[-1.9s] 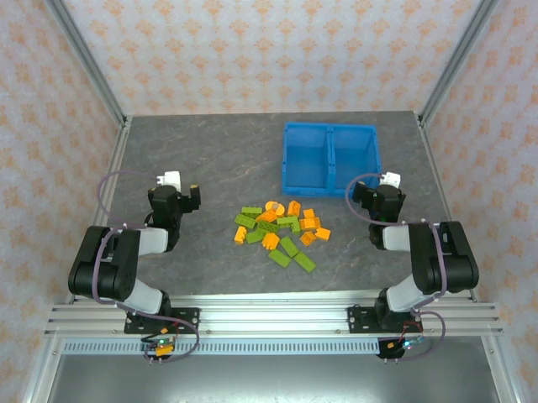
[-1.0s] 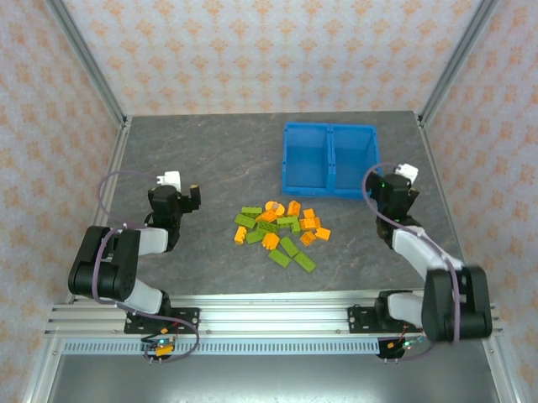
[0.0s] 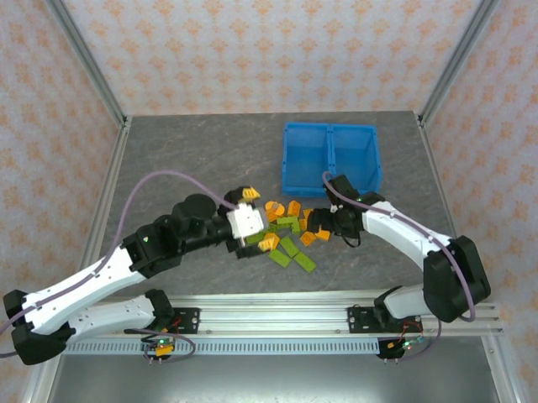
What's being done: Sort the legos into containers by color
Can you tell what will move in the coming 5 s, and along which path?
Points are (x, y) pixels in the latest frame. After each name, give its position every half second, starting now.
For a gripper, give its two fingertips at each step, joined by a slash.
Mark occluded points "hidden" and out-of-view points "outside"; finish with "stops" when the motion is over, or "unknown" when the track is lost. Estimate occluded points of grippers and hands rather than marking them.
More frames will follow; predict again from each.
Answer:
orange square brick: (323, 233) (323, 233) hidden hidden hidden (341, 165) stops
robot's left gripper: (259, 197)/(272, 234) (265, 231)/(260, 266) (252, 226)/(249, 260) (256, 221)/(256, 256) (255, 219)/(257, 253) (255, 219)/(257, 253) (257, 226)/(255, 259) stops
robot's right gripper: (314, 227)/(341, 230) (317, 230)/(337, 235) (331, 229)/(341, 233) (366, 157)/(376, 163) (346, 156)/(358, 164) (348, 151)/(363, 163) (309, 233)/(331, 237) (303, 237)/(327, 244) (310, 239)/(324, 243) (319, 231)/(327, 234) (344, 169)/(352, 173)

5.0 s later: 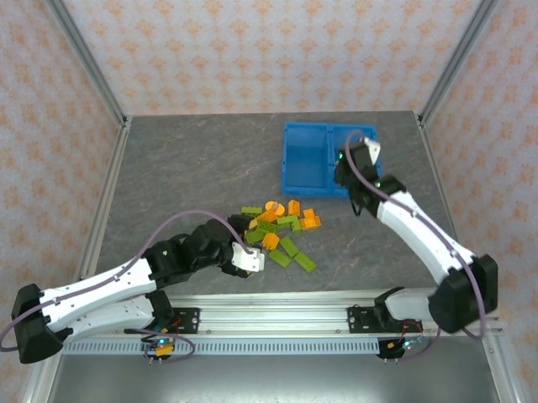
flat green brick: (288, 246) (288, 246) (288, 246) (288, 246) (288, 246) hidden hidden hidden (298, 240) (303, 240) (303, 240)
flat green brick: (279, 258) (279, 258) (279, 258) (279, 258) (279, 258) hidden (287, 257) (291, 253) (290, 249) stops
robot's left gripper: (256, 225)/(254, 258) (254, 219)/(255, 252) (250, 217)/(252, 249) (251, 191)/(275, 217) (255, 258)/(283, 250) (264, 263)/(282, 253) (262, 261)/(277, 252) (277, 251)/(284, 246) (272, 249)/(275, 248) (261, 240)/(279, 234) (279, 240)/(296, 234)
robot's right gripper: (345, 168)/(353, 171) (345, 157)/(356, 164) (344, 146)/(359, 158) (319, 218)/(338, 222) (318, 221)/(341, 227) (324, 226)/(348, 232) (325, 229)/(350, 235) (323, 234)/(346, 240) (324, 244)/(346, 252) stops

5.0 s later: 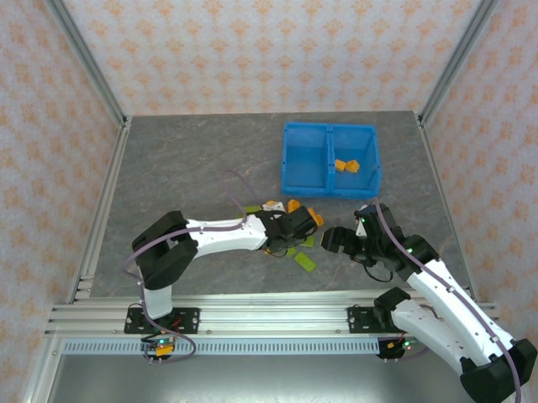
flat green brick: (303, 240) hidden hidden hidden hidden (287, 244) hidden hidden hidden hidden hidden
flat green brick: (287, 247) (286, 254) (283, 258) stops
chunky orange brick: (266, 246) (255, 248) hidden (248, 248) stops
robot's left gripper: (279, 241)/(296, 234) (272, 248)/(288, 242) (266, 252)/(286, 247) (275, 241)/(291, 240) (283, 242)/(289, 242) (279, 236)/(279, 236) (271, 224)/(295, 230) (270, 242)/(297, 247) (274, 244)/(292, 244) (285, 163)/(304, 161) (293, 150)/(314, 151)

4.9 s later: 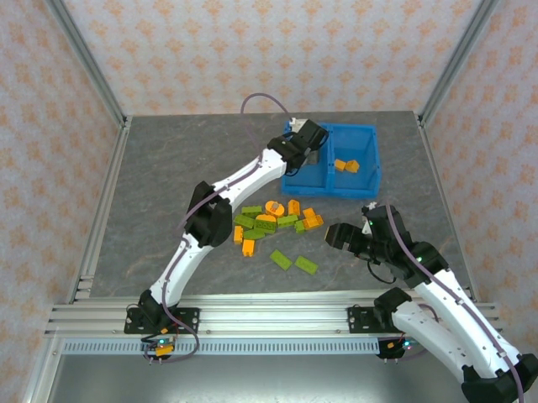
orange rectangular brick: (313, 222) (313, 222) (313, 222) (313, 222) (310, 225) (316, 223) hidden hidden (351, 176) stops
robot's left gripper: (291, 151)/(309, 151) (292, 150)/(317, 152) (280, 200)/(296, 239) (276, 248)/(266, 281) (277, 255)/(266, 286) (278, 252)/(268, 284) (269, 230)/(268, 265) (260, 223)/(262, 256) (259, 228)/(258, 260) (261, 235)/(256, 267) (263, 243)/(254, 275)
robot's right gripper: (330, 234)/(353, 243) (331, 233)/(355, 242) (317, 230)/(341, 236) (310, 216)/(332, 230) (312, 218)/(322, 225) (322, 219)/(328, 224) (357, 167)/(364, 171) (359, 151)/(372, 156) (347, 156)/(365, 162) (303, 260)/(327, 255) (299, 270)/(321, 261)

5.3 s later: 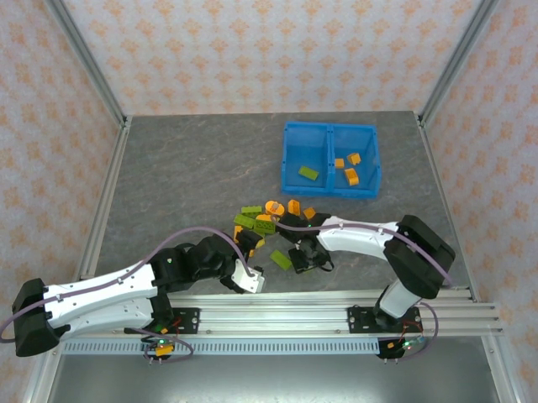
flat green brick: (305, 264) hidden hidden hidden hidden (315, 161) (315, 161) (315, 161) (315, 161) hidden hidden
robot's left gripper: (263, 244)/(254, 275) (263, 239)/(257, 271) (249, 202)/(262, 235) (231, 193)/(250, 223) (220, 179)/(249, 199) (237, 234)/(264, 223) (272, 260)/(293, 248) (272, 261)/(282, 256) (268, 224)/(276, 221) (301, 158)/(309, 157) (296, 149)/(312, 149)
robot's right gripper: (302, 267)/(312, 263) (296, 220)/(304, 219) (305, 156)/(313, 157) (297, 153)/(314, 156) (314, 188)/(335, 190) (311, 231)/(332, 232) (320, 233)/(343, 240) (327, 235)/(352, 243) (331, 231)/(356, 242) stops

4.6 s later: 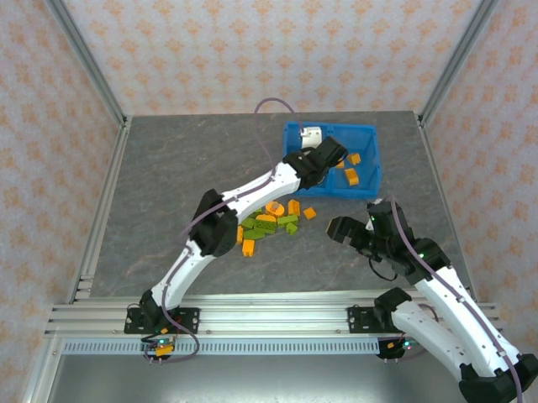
robot's left gripper: (303, 155)/(310, 154) (298, 147)/(314, 147) (272, 155)/(298, 190) (266, 238)/(258, 272) (258, 231)/(254, 266) (258, 229)/(254, 264) (258, 229)/(254, 264) (257, 228)/(255, 262) (256, 228)/(254, 262) (255, 224)/(254, 258) (250, 208)/(256, 241)
robot's right gripper: (332, 228)/(358, 241) (333, 227)/(358, 240) (320, 221)/(347, 230) (305, 212)/(326, 212) (300, 208)/(313, 208) (305, 216)/(318, 217) (305, 216)/(315, 216) (330, 179)/(340, 181) (350, 156)/(360, 160) (343, 158)/(357, 166) (303, 215)/(322, 217)

